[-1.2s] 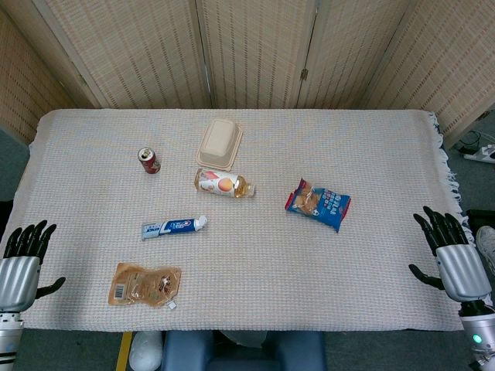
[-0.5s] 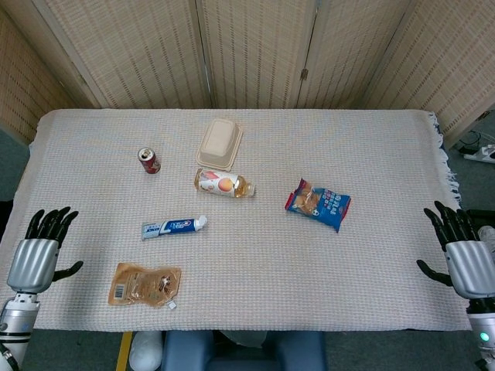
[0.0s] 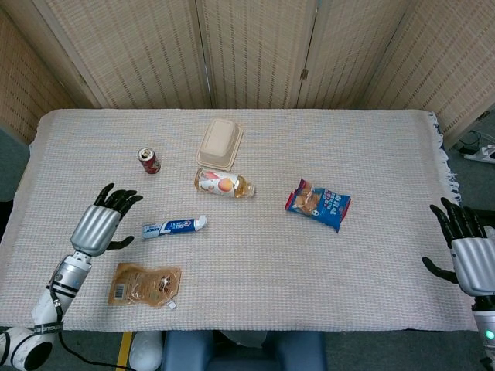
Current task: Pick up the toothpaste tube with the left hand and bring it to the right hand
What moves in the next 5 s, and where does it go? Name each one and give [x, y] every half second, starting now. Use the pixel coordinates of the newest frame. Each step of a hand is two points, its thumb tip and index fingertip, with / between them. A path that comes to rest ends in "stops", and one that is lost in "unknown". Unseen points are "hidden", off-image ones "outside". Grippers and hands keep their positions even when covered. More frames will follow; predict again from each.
blue and white toothpaste tube: [174, 227] [174, 227] [174, 227] [172, 225] [172, 225] [171, 224] [173, 222] [185, 223] [207, 234] [226, 245] [227, 245]
left robot hand: [133, 237]/[142, 197] [160, 240]/[174, 203] [171, 241]/[185, 206] [164, 234]/[174, 203] [172, 232]/[180, 209] [171, 231]/[177, 213] [168, 229]/[172, 214] [180, 231]/[182, 218] [200, 241]/[204, 227] [218, 252]/[223, 238] [221, 252]/[225, 238]
right robot hand: [423, 258]/[431, 206] [424, 260]/[433, 207] [426, 260]/[436, 208] [426, 260]/[434, 208] [425, 261]/[433, 209] [424, 262]/[433, 209] [423, 262]/[431, 209] [398, 259]/[398, 206] [336, 260]/[322, 217] [286, 266]/[265, 239] [280, 266]/[258, 239]

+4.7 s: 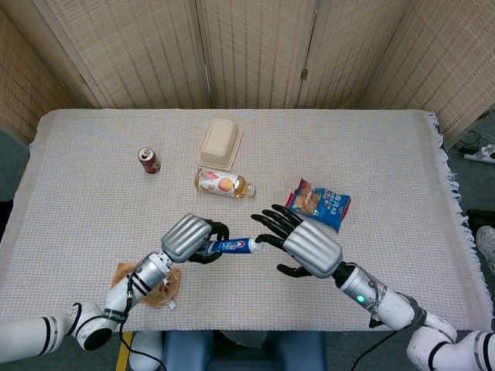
blue and white toothpaste tube: [227, 247] [226, 245] [225, 242] [225, 242] [231, 242] [233, 241] [232, 239] [231, 238] [229, 237] [219, 235] [196, 230]
left robot hand: [221, 253]/[226, 239] [221, 251]/[224, 237] [220, 249]/[223, 235] [222, 250]/[225, 234] [228, 249]/[230, 234] [231, 248]/[233, 233] [232, 246]/[234, 231] [230, 245]/[232, 230] [227, 244]/[229, 229] [216, 242]/[219, 227] [194, 237]/[198, 220]
right robot hand: [278, 267]/[256, 240] [281, 265]/[261, 238] [283, 263]/[263, 235] [271, 281]/[255, 219] [256, 275]/[240, 213] [244, 269]/[228, 207] [237, 265]/[221, 203] [235, 263]/[218, 200] [246, 259]/[228, 196] [269, 252]/[255, 188] [293, 250]/[283, 188]

